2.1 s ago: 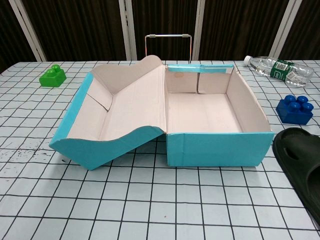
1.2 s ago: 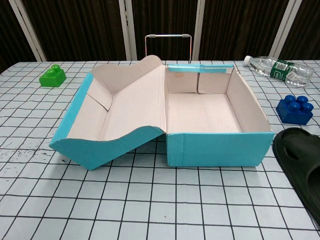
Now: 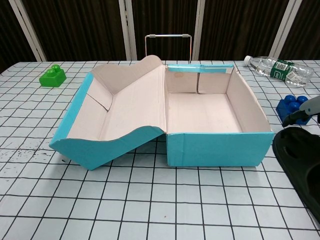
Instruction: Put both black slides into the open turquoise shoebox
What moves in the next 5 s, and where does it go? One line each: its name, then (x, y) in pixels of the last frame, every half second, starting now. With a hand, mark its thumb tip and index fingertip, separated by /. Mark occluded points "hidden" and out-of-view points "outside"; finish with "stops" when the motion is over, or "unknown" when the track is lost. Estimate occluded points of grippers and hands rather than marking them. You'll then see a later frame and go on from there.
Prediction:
black slide sandal: (306, 172) (310, 173) (310, 176) (309, 165) (297, 127) (239, 85) (197, 62) (184, 55) (184, 65) (188, 80) (186, 96)
five-fingered robot hand: (319, 148)/(283, 125) (319, 154)/(293, 129) (319, 160)/(298, 136) (319, 151)/(296, 128) (307, 106)/(282, 87) (253, 69)/(238, 45) (215, 53)/(210, 23) (201, 48)/(201, 13) (199, 61)/(201, 24) (201, 75)/(201, 39) (198, 91)/(195, 56)

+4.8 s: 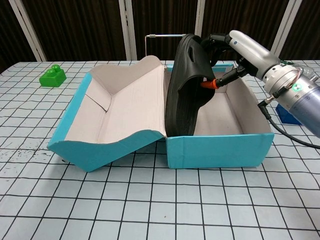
black slide sandal: (188, 90) (182, 104) (177, 109) (174, 115) (174, 119) stops
turquoise shoebox: (163, 116) (160, 125) (156, 125) (153, 128) stops
five-fingered robot hand: (201, 85)/(199, 49) (193, 101)/(189, 66) (188, 107)/(183, 73) (183, 116)/(178, 83) (182, 122)/(176, 89) (184, 123)/(177, 91) (186, 125)/(179, 92) (184, 123)/(176, 90) (184, 122)/(174, 89) (187, 120)/(174, 88) (193, 116)/(177, 86)

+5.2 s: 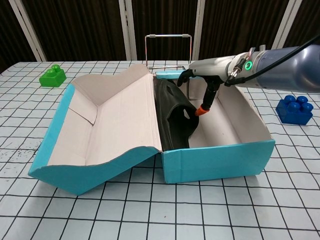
five-fingered robot hand: (195, 114)/(178, 86) (213, 101)/(193, 73) (232, 86)/(210, 58) outside outside outside outside outside outside outside outside

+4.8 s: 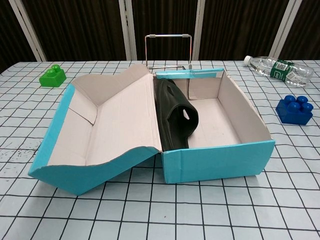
black slide sandal: hidden hidden hidden (299, 86) (226, 43) (207, 25) (202, 43) (202, 64) (208, 83) (208, 96) (207, 106)
turquoise shoebox: (154, 128) (154, 128) (154, 128) (154, 128) (154, 128) (154, 128) (154, 128) (154, 127) (155, 128) (156, 128) (160, 126)
five-fingered robot hand: outside outside outside outside (238, 35)/(235, 43) (215, 13)/(220, 35) (213, 30)/(216, 52) (210, 53)/(215, 73) (217, 73)/(221, 89) (217, 88)/(219, 99) (215, 102)/(212, 100)

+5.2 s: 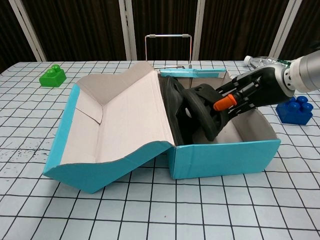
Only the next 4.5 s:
black slide sandal: (182, 114) (185, 112) (193, 111) (193, 111) (194, 113) (199, 114) (206, 114) stops
black slide sandal: (206, 110) (210, 114) (217, 115) (218, 114) (220, 116) (227, 114) (234, 113) stops
turquoise shoebox: (162, 126) (165, 124) (173, 123) (173, 123) (174, 124) (178, 126) (185, 126) stops
five-fingered robot hand: (214, 107)/(209, 100) (217, 115)/(211, 103) (222, 127)/(222, 104) (222, 130)/(224, 104) (228, 127)/(224, 102) (240, 118)/(226, 93) (258, 106)/(235, 86) (258, 61)/(245, 61) outside outside

